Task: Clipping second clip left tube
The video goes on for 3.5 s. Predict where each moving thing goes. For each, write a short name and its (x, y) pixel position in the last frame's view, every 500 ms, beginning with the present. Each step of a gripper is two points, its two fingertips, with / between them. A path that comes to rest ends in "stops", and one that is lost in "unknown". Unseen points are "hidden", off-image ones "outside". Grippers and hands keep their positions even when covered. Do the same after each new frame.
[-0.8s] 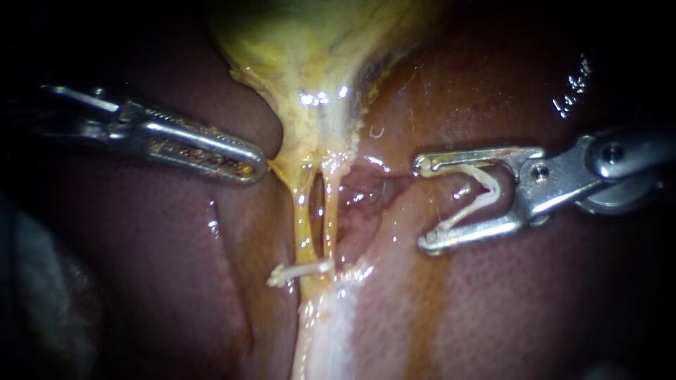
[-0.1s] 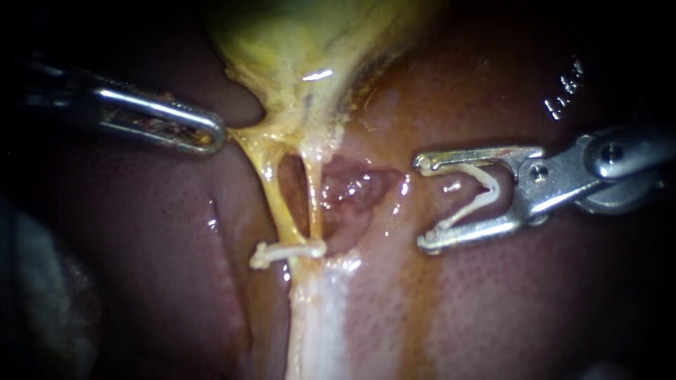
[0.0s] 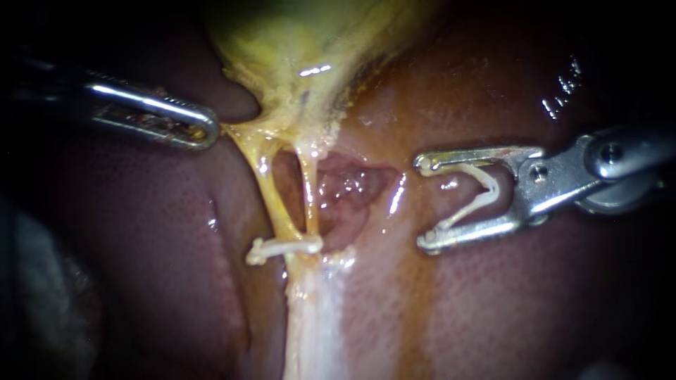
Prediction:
white surgical clip: (462, 197) (384, 223) (347, 230) (311, 236) (281, 254) (265, 269) stops
white surgical clip: (284, 249) (284, 249) (285, 251) (285, 252) (278, 257) (270, 270) (267, 280) (268, 285)
yellow gallbladder duct: (270, 196) (271, 197) (273, 198) (274, 198) (270, 202) (263, 209) stops
left gripper: (219, 132)/(217, 128) (222, 134)/(220, 130) (224, 136)/(222, 132) (226, 137)/(224, 133) (227, 138)/(225, 134) stops
right gripper: (415, 164)/(418, 244) (341, 191)/(332, 272) (309, 204)/(298, 274) (277, 213)/(265, 278) (242, 231)/(233, 299) (222, 252)/(214, 310) (217, 265)/(211, 298) (215, 271)/(214, 282)

